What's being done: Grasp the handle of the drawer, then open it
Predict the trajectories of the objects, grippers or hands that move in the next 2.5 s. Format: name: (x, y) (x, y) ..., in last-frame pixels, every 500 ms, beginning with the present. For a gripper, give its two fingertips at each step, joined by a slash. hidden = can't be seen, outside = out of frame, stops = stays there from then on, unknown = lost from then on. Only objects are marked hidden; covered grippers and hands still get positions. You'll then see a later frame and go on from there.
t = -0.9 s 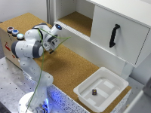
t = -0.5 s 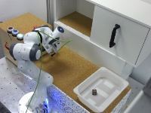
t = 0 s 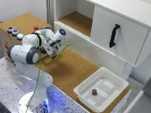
wooden drawer with black handle: (41, 48) (43, 50) (44, 51) stops
gripper: (53, 50)/(52, 48) (55, 51)/(54, 49) (57, 52)/(56, 51) (59, 53)/(57, 51) (61, 56)/(56, 49) (62, 52)/(57, 46)

